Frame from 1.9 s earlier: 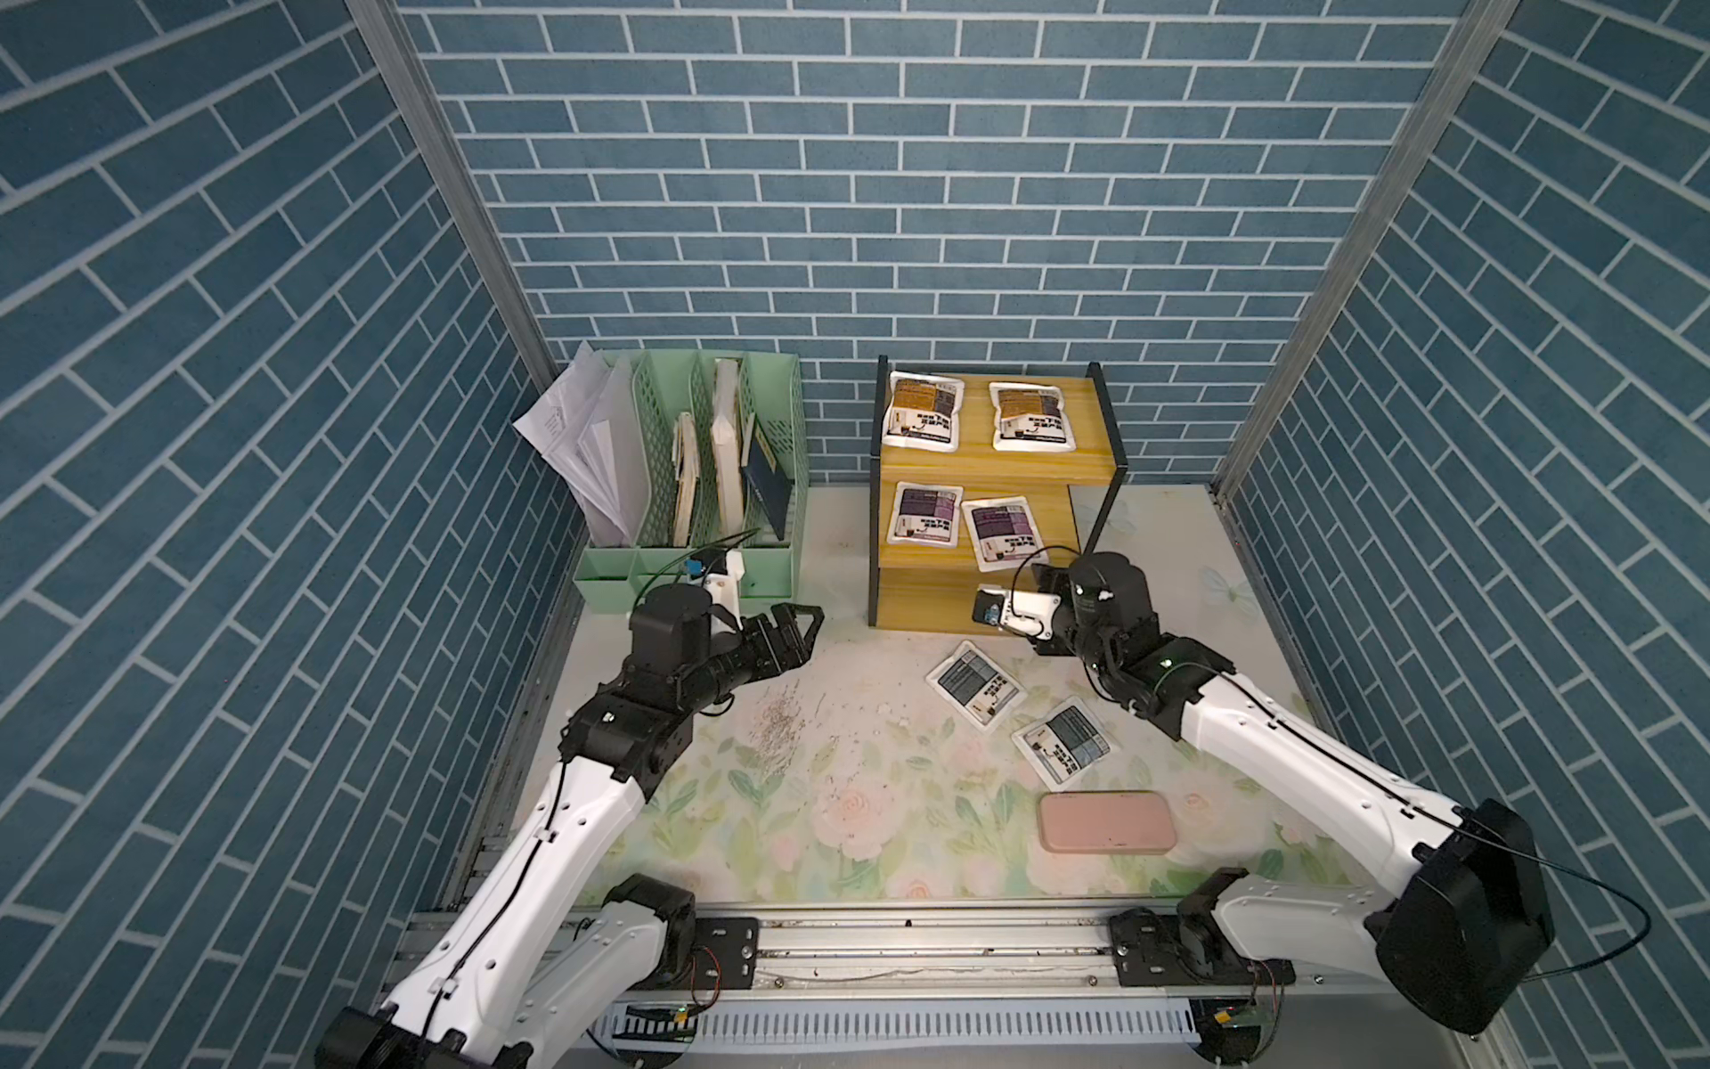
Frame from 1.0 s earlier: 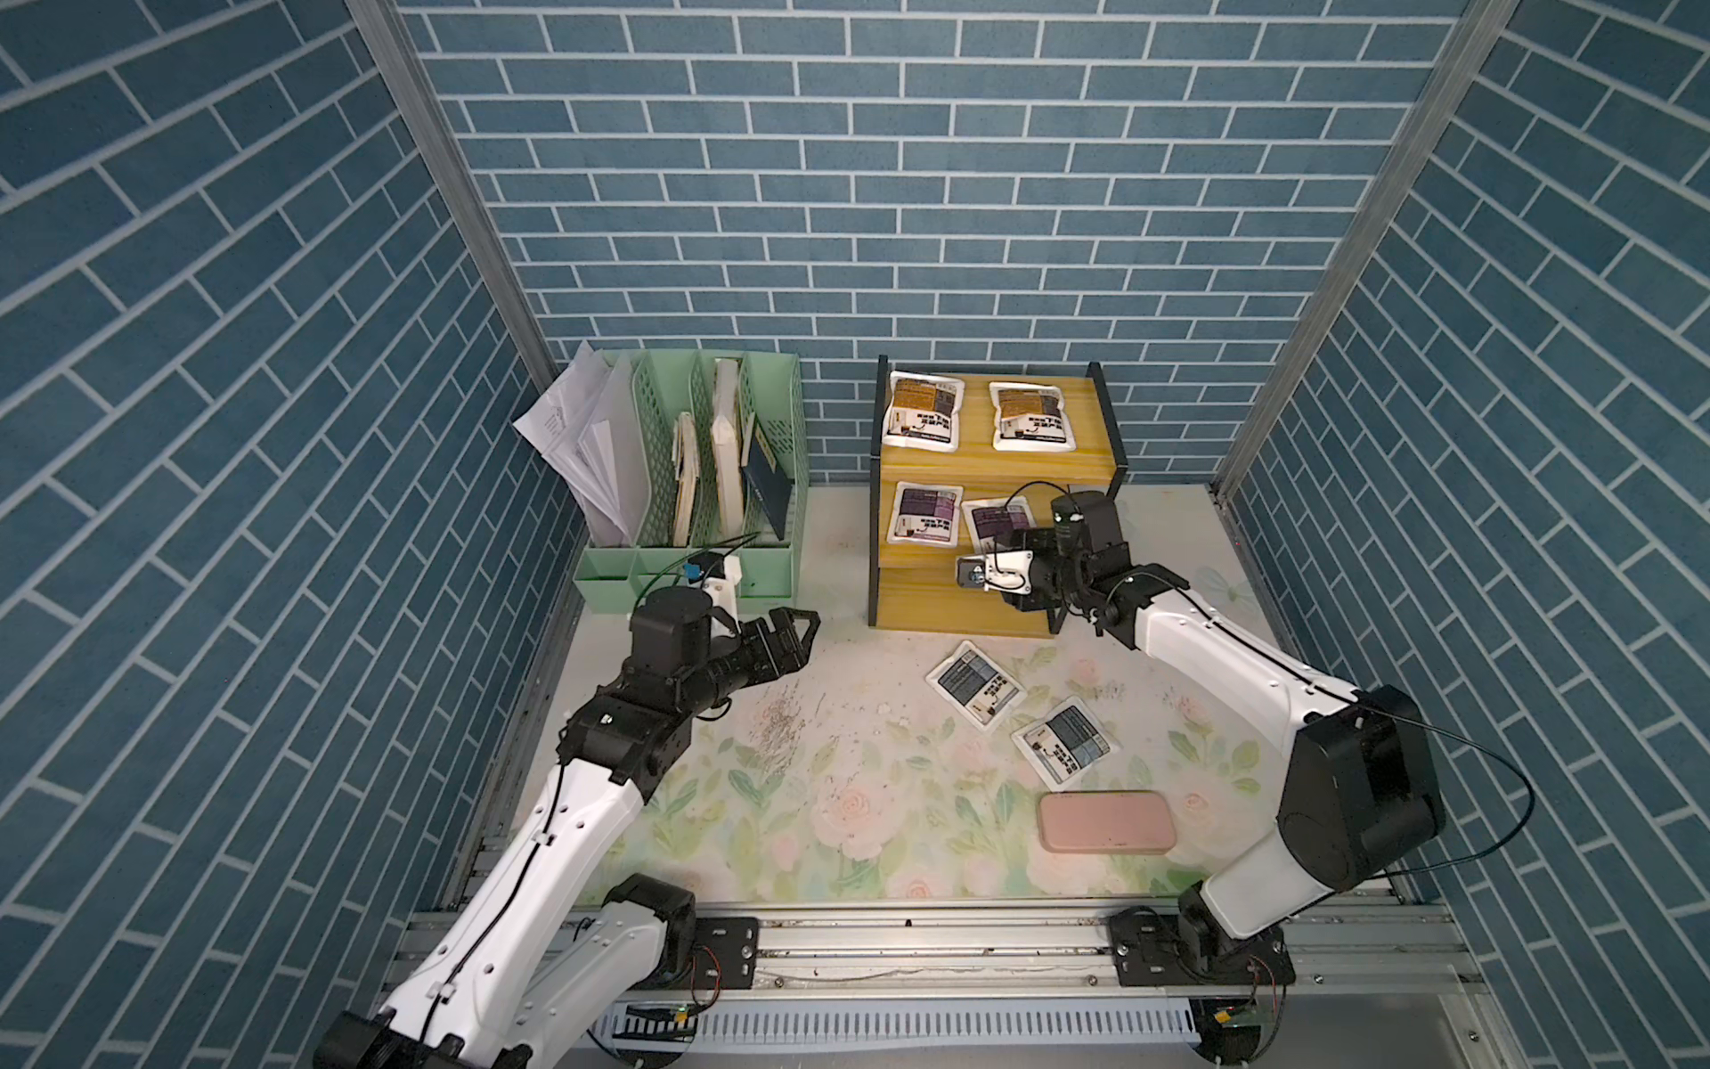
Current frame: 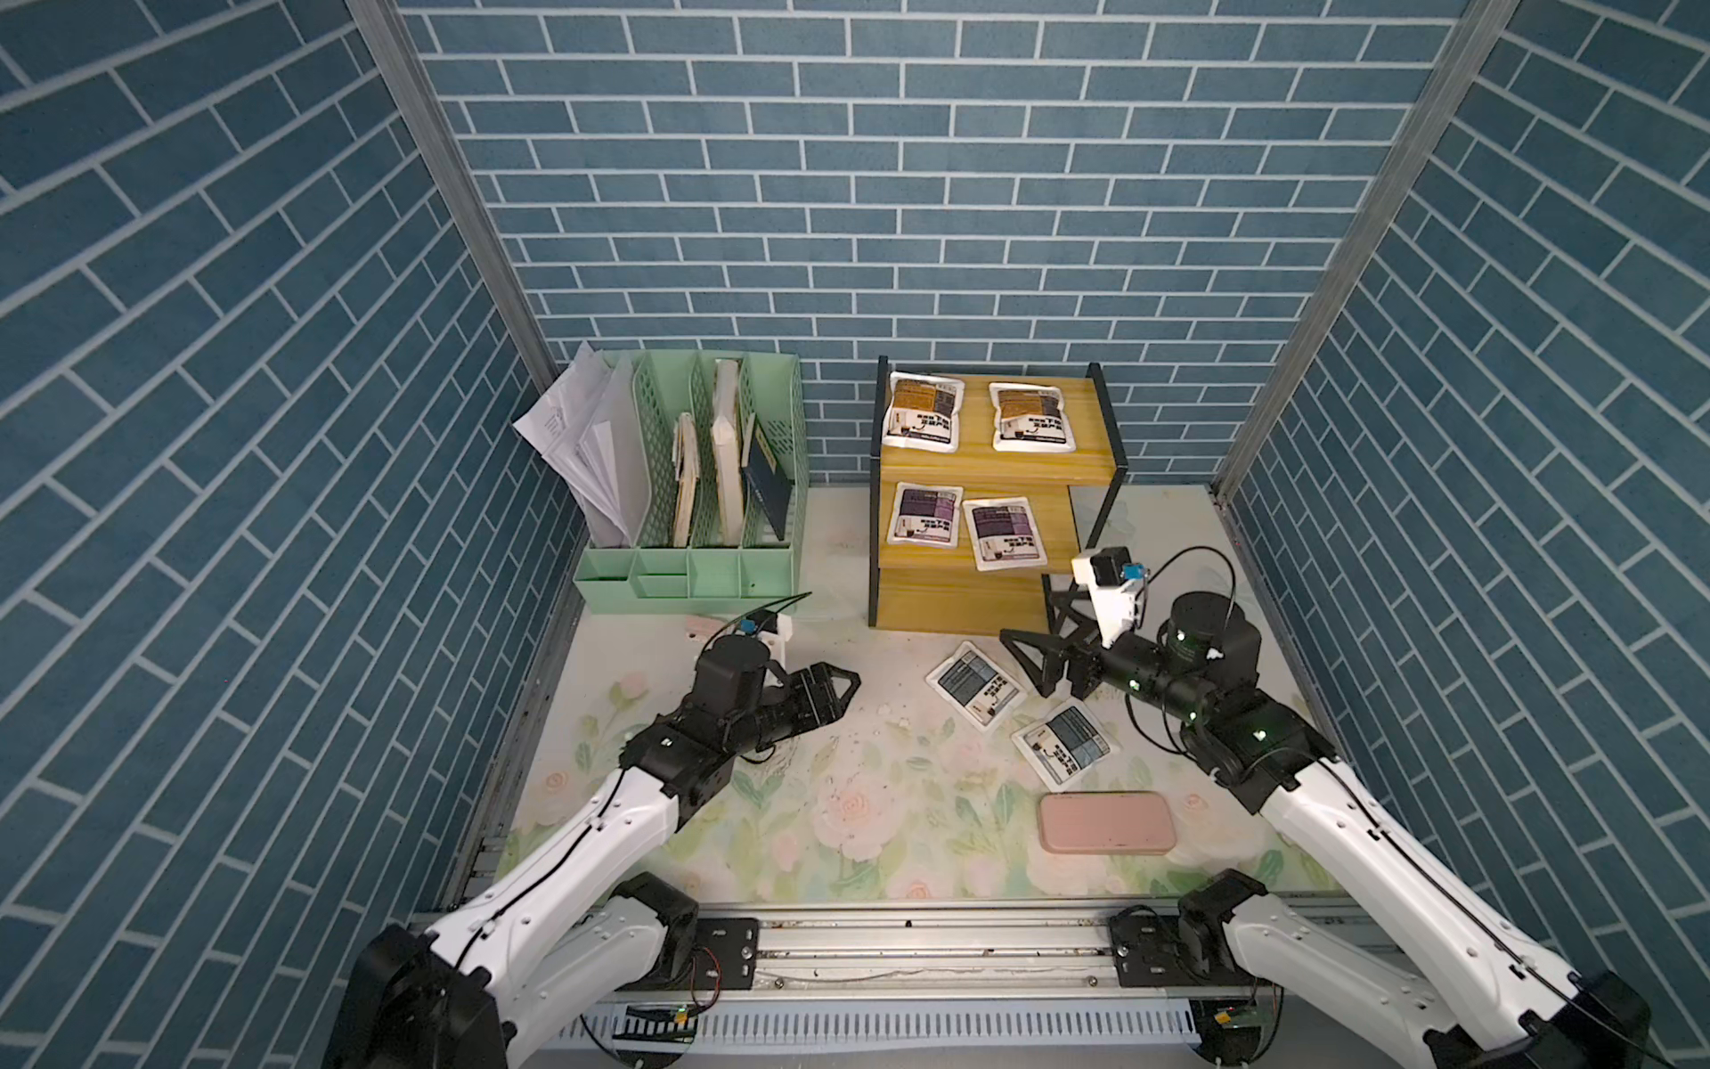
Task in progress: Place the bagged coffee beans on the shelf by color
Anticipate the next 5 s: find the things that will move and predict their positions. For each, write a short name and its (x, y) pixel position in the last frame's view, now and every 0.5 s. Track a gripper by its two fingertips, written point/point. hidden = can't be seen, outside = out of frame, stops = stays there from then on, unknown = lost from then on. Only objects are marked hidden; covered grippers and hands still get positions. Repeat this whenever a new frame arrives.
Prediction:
grey-blue coffee bag: (975, 684) (975, 684) (966, 677) (971, 667) (972, 665) (977, 668) (976, 670) (969, 634) (933, 600) (917, 591) (909, 583)
robot's left gripper: (823, 693)/(858, 679) (895, 725)/(921, 711) (916, 715)/(936, 701) (918, 719)/(936, 706) (931, 694)/(946, 683) (938, 690)/(947, 683) (936, 693)/(945, 687) (797, 612)/(819, 600) (763, 637)/(787, 623) stops
robot's right gripper: (1001, 633)/(1049, 600) (1018, 683)/(1049, 685) (989, 693)/(1014, 693) (985, 701)/(1009, 706) (1000, 683)/(1017, 692) (999, 682)/(1007, 692) (1000, 689)/(1001, 689) (988, 656)/(988, 656) (950, 612)/(950, 613) (935, 596)/(935, 596) (930, 585)/(930, 585)

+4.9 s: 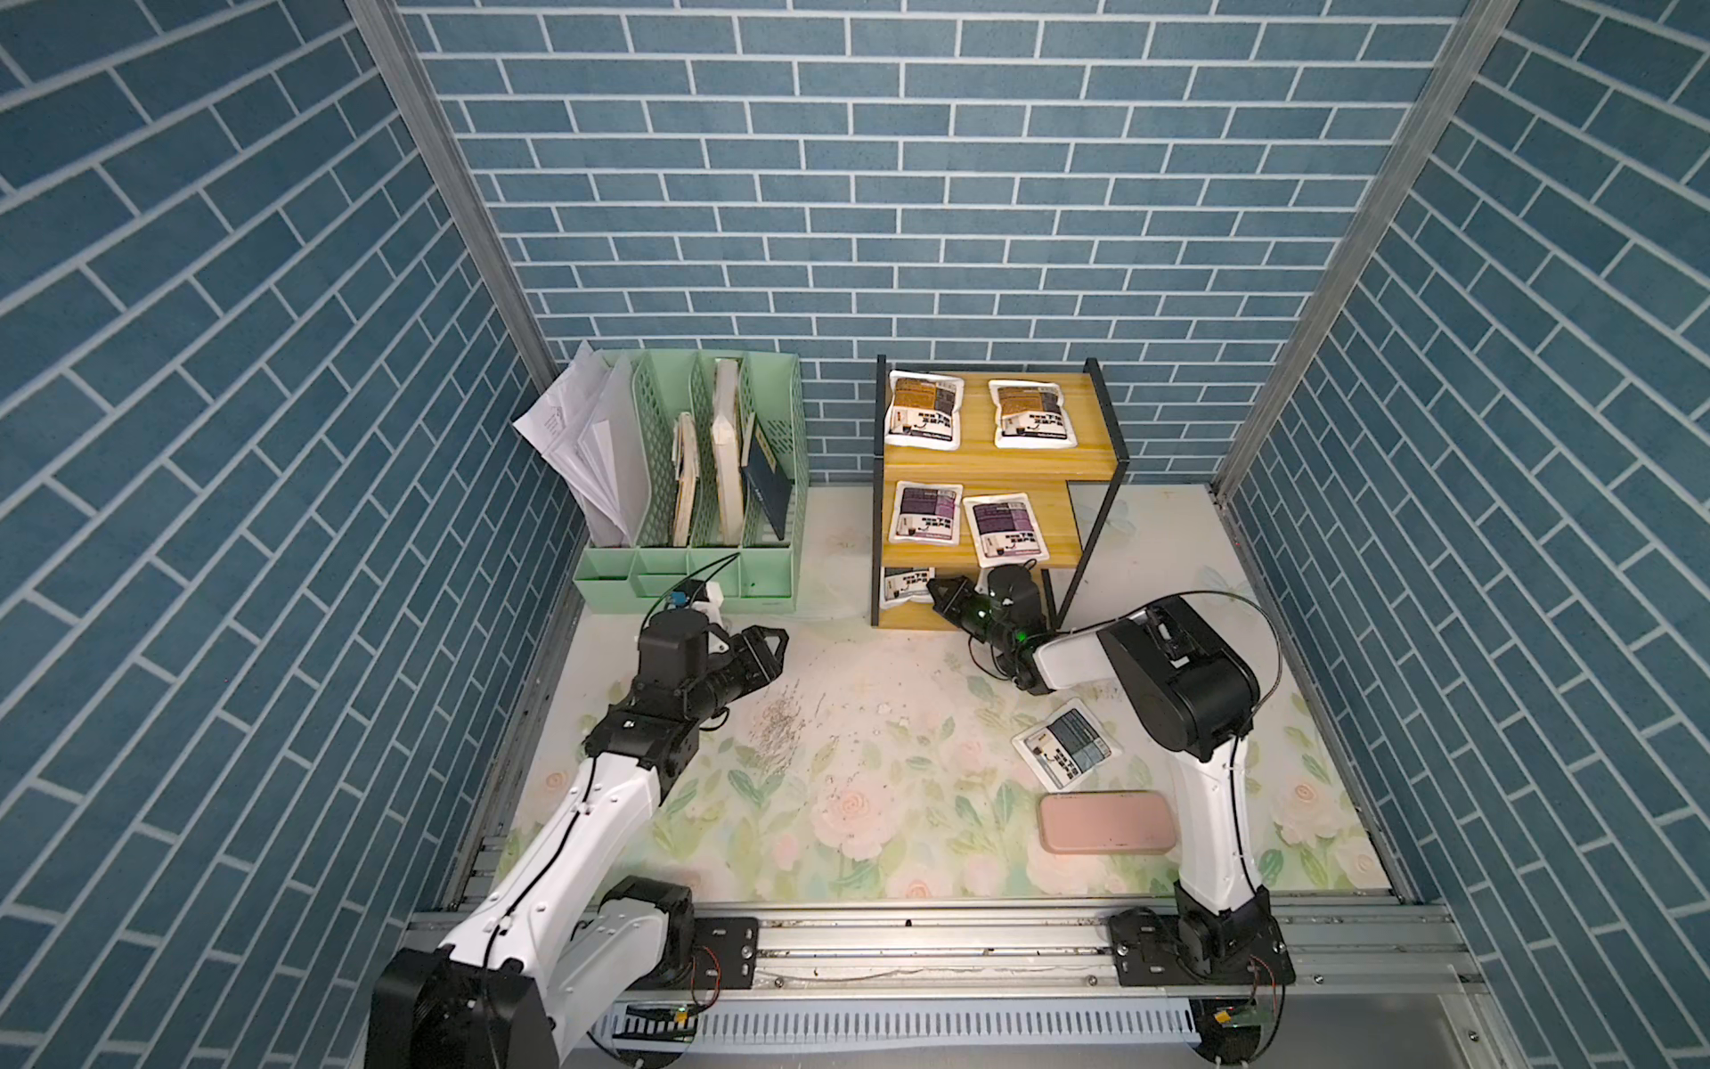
grey-blue coffee bag: (1063, 746) (1063, 746) (1063, 746) (1063, 746) (1063, 746) (1060, 746) (1029, 742) (1010, 740) (1005, 743) stops
robot's left gripper: (762, 647)/(787, 635) (761, 649)/(786, 637) (774, 651)/(797, 641) (826, 646)/(851, 652) (863, 668)/(888, 684) (941, 709)/(964, 732) (927, 702)/(951, 724) (900, 714)/(927, 732) (932, 744)/(957, 764) (941, 741)/(964, 757) (948, 744)/(969, 760)
robot's right gripper: (927, 583)/(928, 584) (928, 586)/(937, 593) (933, 592)/(950, 604) (947, 617)/(964, 629) (1022, 664)/(1049, 692) (1096, 732)/(1122, 761) (1032, 698)/(1059, 723) (1067, 686)/(1094, 711) (1030, 708)/(1053, 723) (1019, 747)/(1034, 756) (1018, 752)/(1031, 760)

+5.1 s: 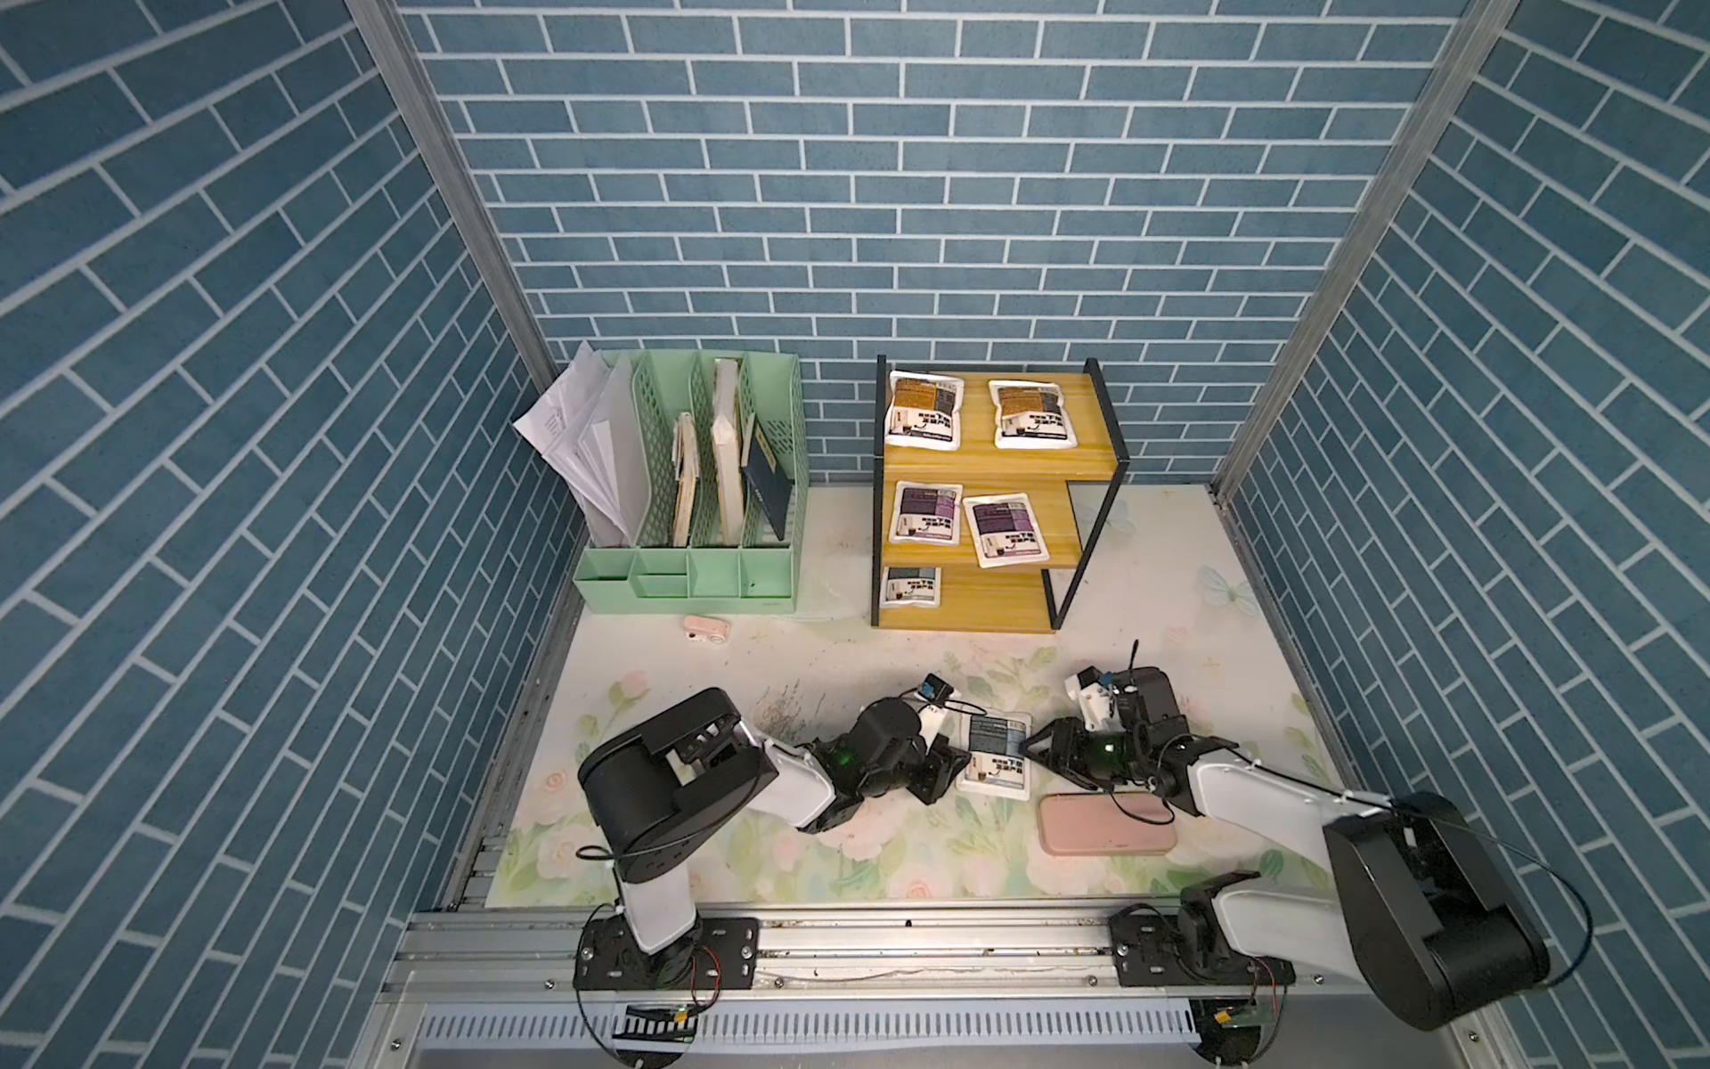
grey-blue coffee bag: (997, 754) (994, 754) (967, 743) (954, 738) (947, 731) (945, 730) (944, 730) (950, 717) (970, 676) (1002, 633) (1003, 630)
robot's left gripper: (948, 744)/(969, 760) (936, 756)/(960, 771) (914, 766)/(935, 767) (921, 765)/(940, 764) (916, 761)/(931, 759) (916, 757)/(926, 755) (920, 754)/(926, 753) (922, 743)/(924, 742) (944, 702)/(945, 702) (982, 654)/(984, 655) (980, 650)/(981, 650)
robot's right gripper: (1022, 747)/(1040, 758) (1034, 754)/(1048, 762) (995, 742)/(1001, 745) (980, 734)/(985, 737) (974, 731)/(979, 734) (972, 735)/(978, 737) (969, 734)/(974, 737) (983, 727)/(1003, 734) (1008, 680)/(1047, 673) (1032, 664)/(1093, 632) (1023, 690)/(1077, 629)

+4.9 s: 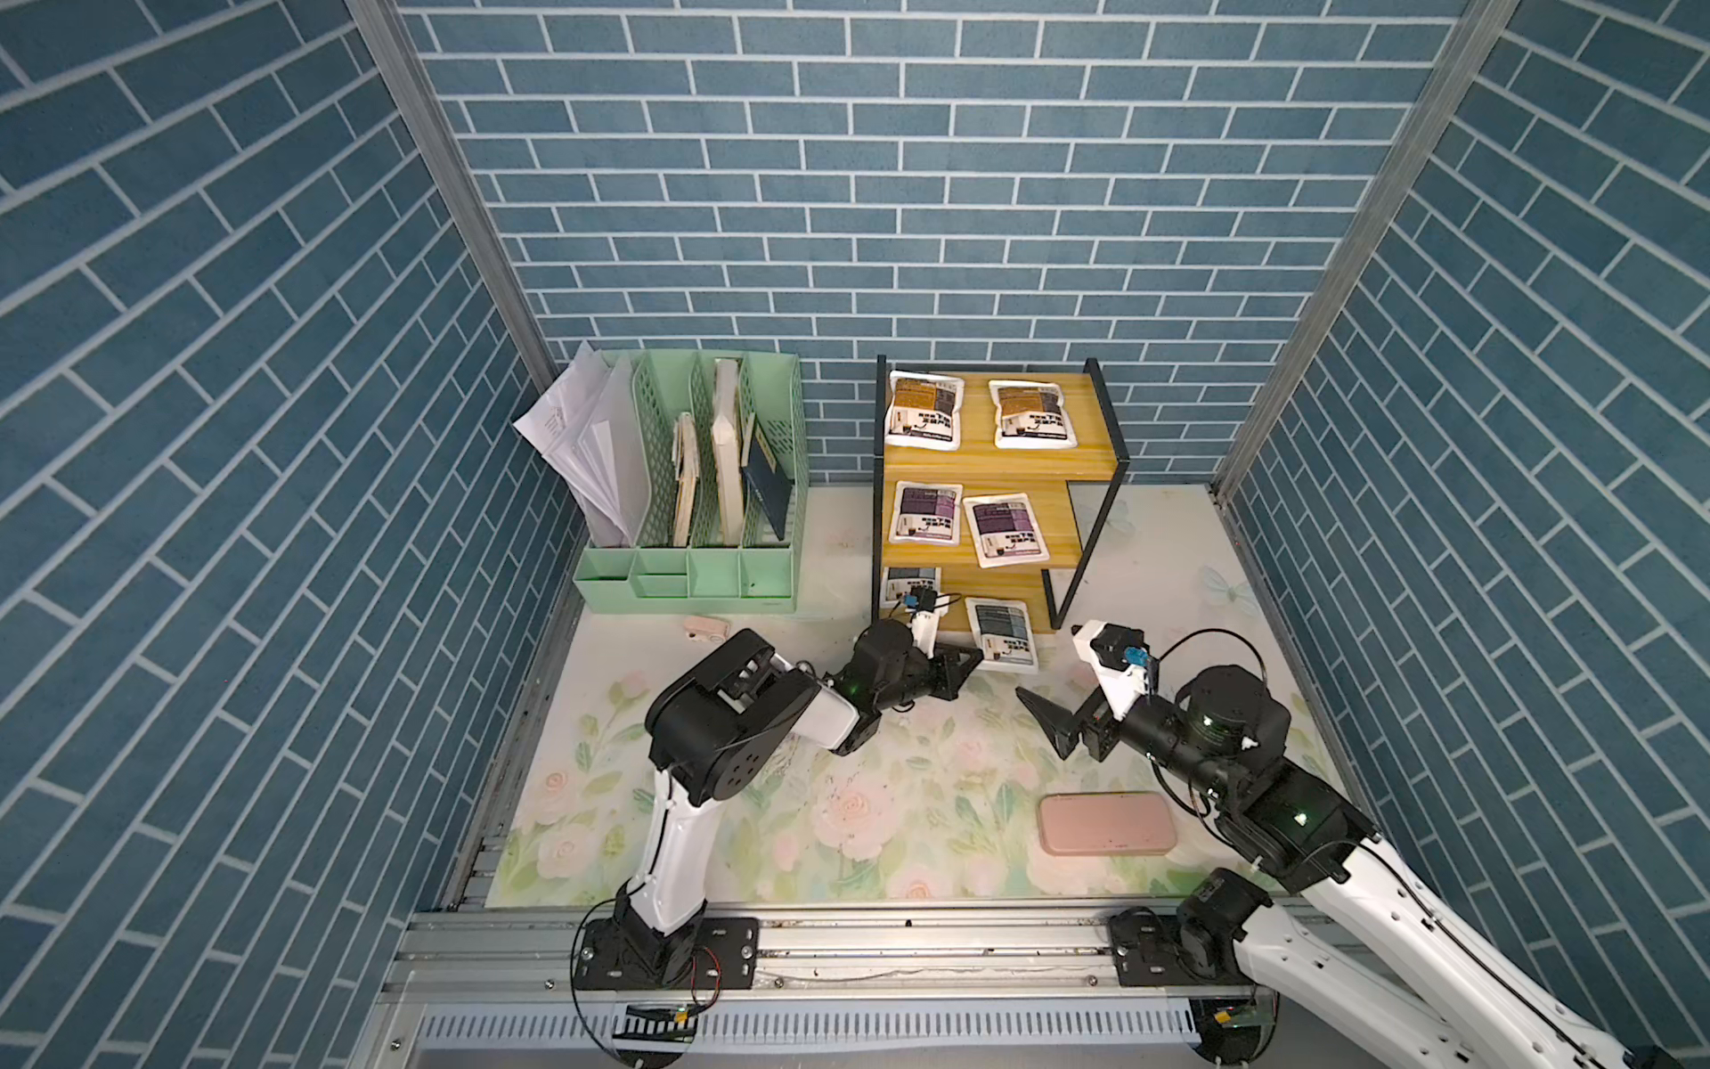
grey-blue coffee bag: (1002, 633) (1004, 617) (1000, 611) (999, 607) (995, 594) (999, 586) stops
robot's left gripper: (980, 654)/(981, 654) (984, 633)/(985, 634) (978, 627)/(979, 627) (977, 628)/(979, 629) (977, 610)/(978, 610) (978, 598)/(979, 598) (975, 593)/(985, 591) (964, 605)/(979, 602) (952, 654)/(967, 652) (922, 644)/(938, 648) (878, 631)/(895, 634)
robot's right gripper: (1019, 690)/(1072, 631) (1045, 692)/(1108, 641) (1057, 682)/(1124, 639) (1057, 683)/(1123, 641) (1062, 682)/(1129, 640) (1030, 689)/(1090, 638) (1020, 697)/(1076, 634) (1023, 695)/(1081, 634) (1061, 663)/(1127, 643) (1071, 631)/(1123, 650) (1054, 567)/(1100, 583)

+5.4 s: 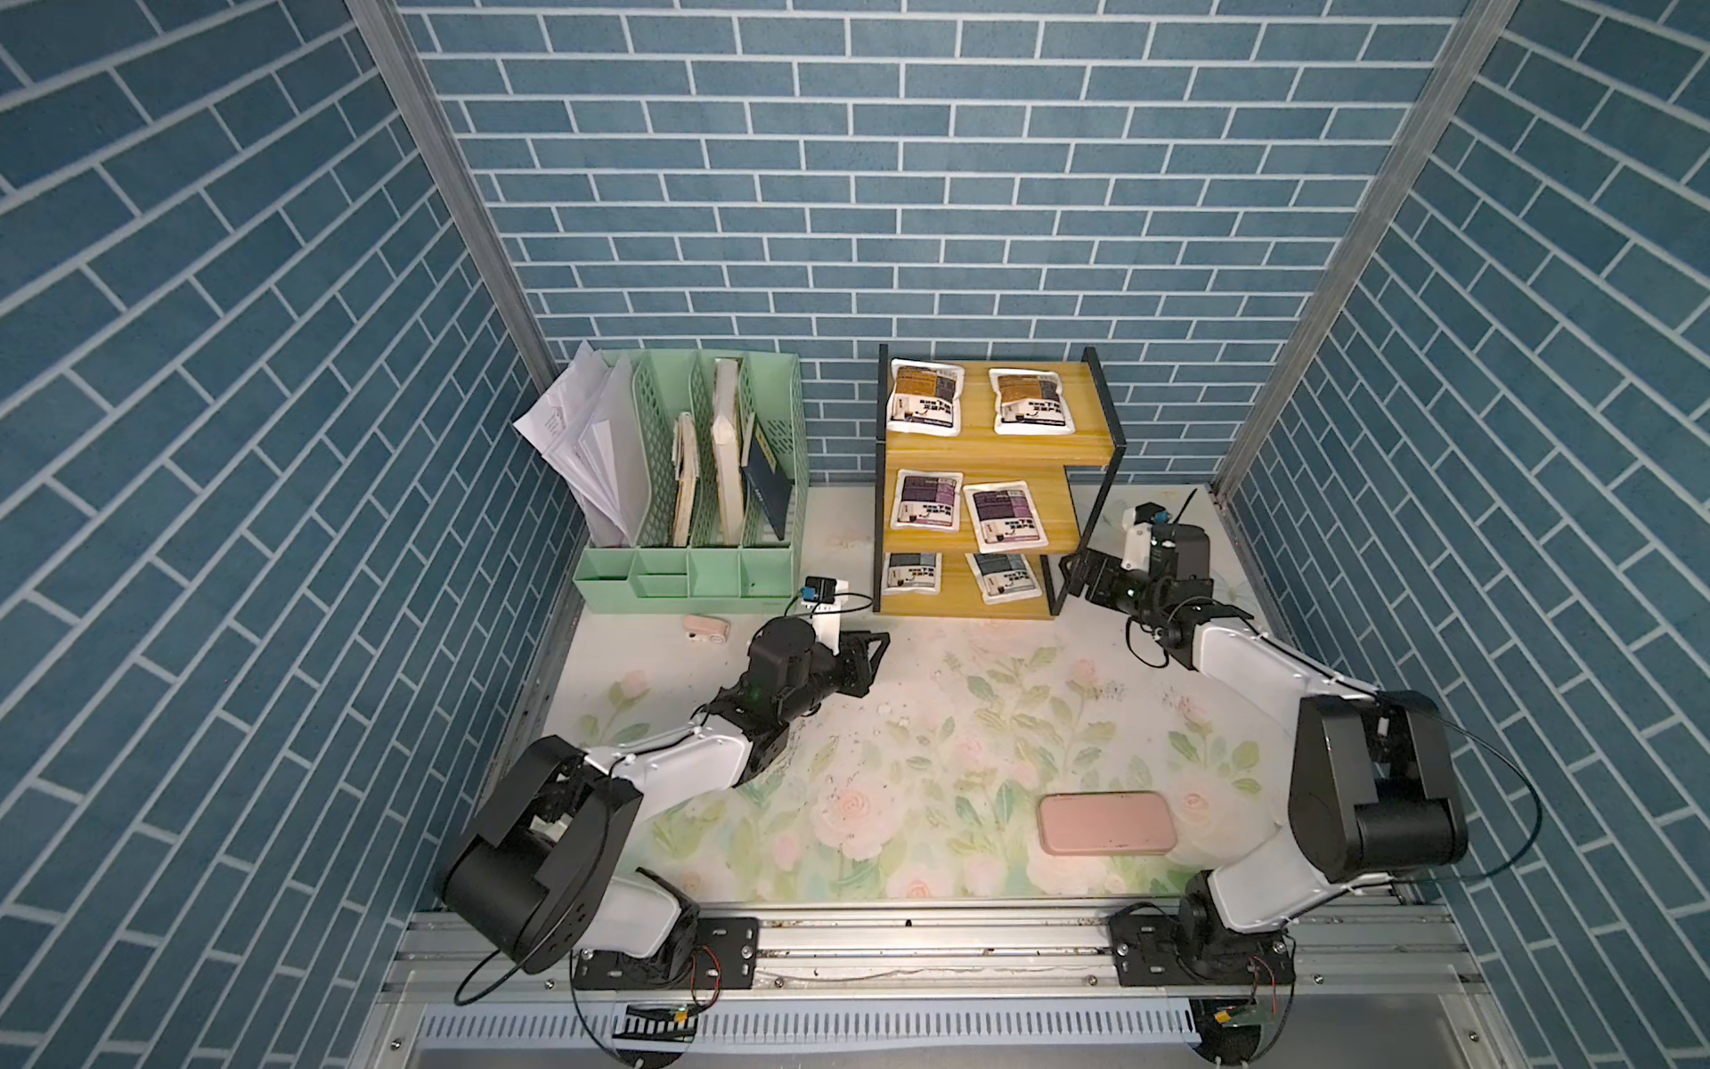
robot's left gripper: (870, 635)/(888, 638) (856, 629)/(874, 632) (841, 641)/(859, 644) (836, 642)/(855, 645) (833, 640)/(854, 643) (781, 643)/(837, 644) (753, 665)/(810, 655) (737, 668)/(794, 653) (708, 669)/(773, 648) (703, 670)/(770, 652) (646, 647)/(716, 627)
robot's right gripper: (1064, 561)/(1109, 575) (1016, 591)/(1035, 593) (986, 546)/(999, 547) (974, 532)/(990, 533) (987, 554)/(1017, 557) (1082, 642)/(1126, 652) (1072, 674)/(1112, 685) (1077, 667)/(1140, 661) (1117, 646)/(1192, 649) (1122, 632)/(1192, 634) (1117, 634)/(1184, 632)

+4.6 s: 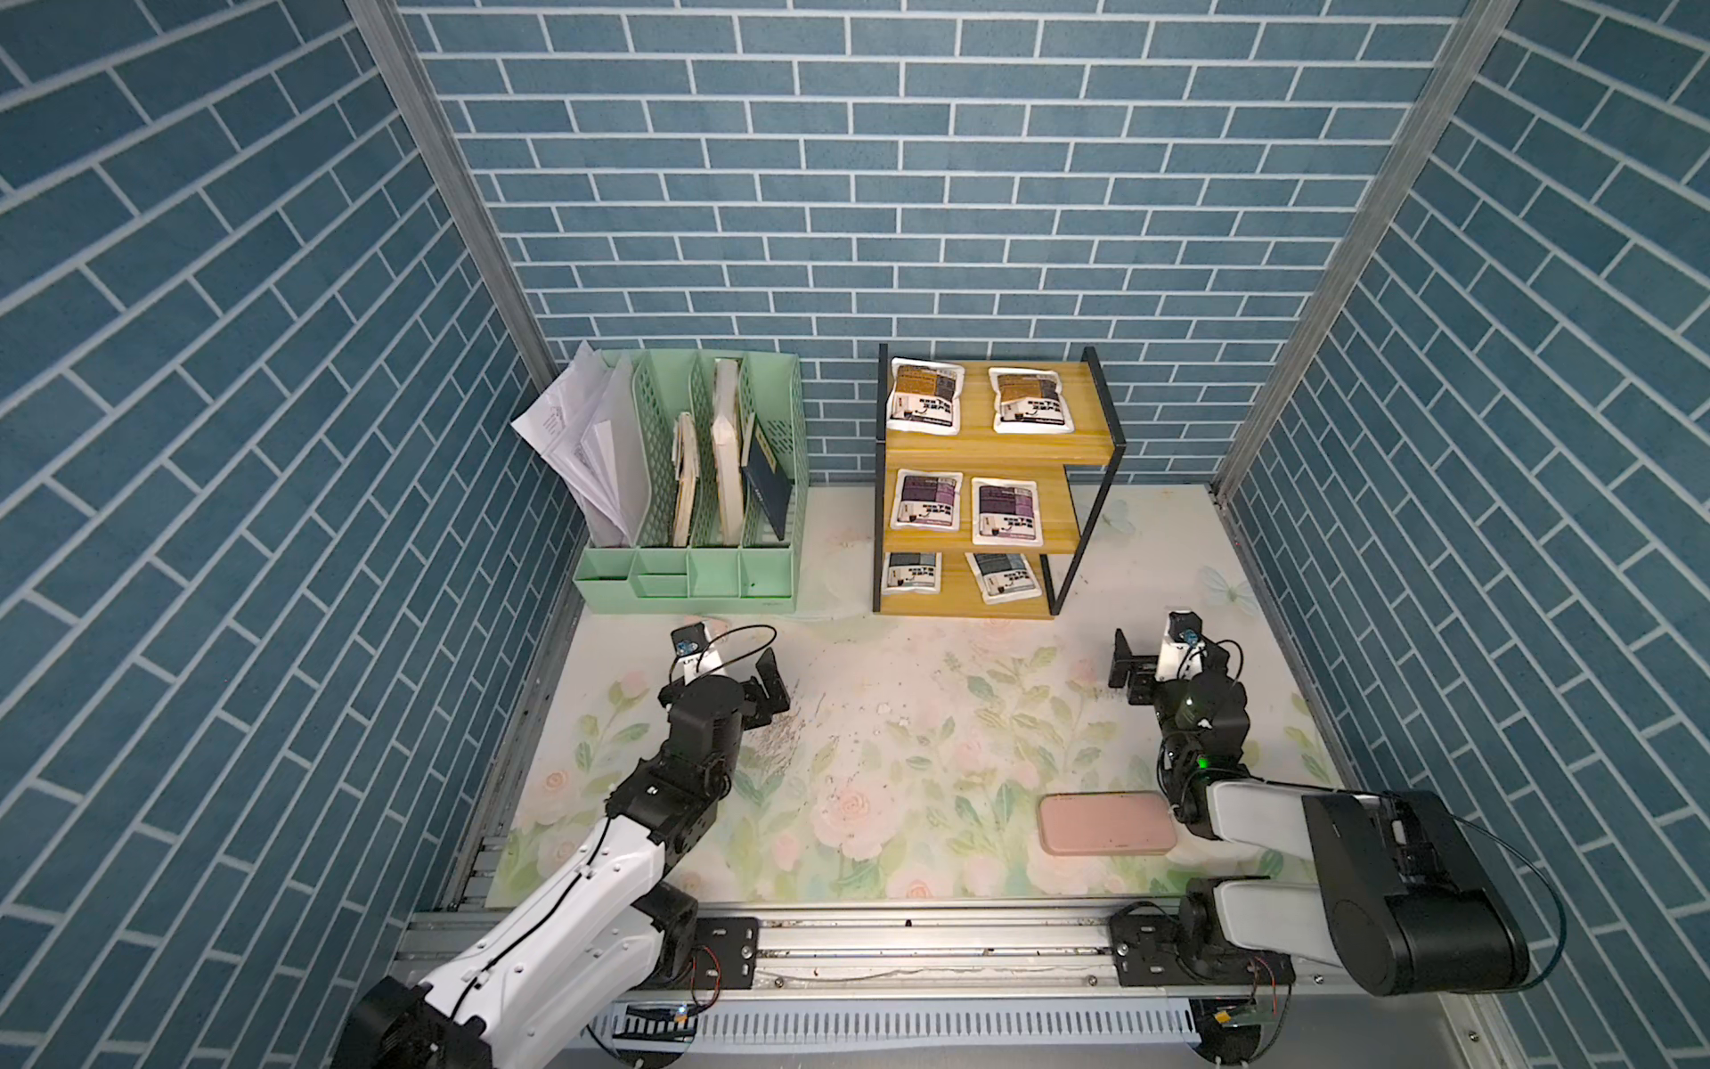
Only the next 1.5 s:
robot's left gripper: (703, 670)/(771, 653) (634, 647)/(703, 625) (636, 660)/(704, 644) (656, 621)/(724, 613)

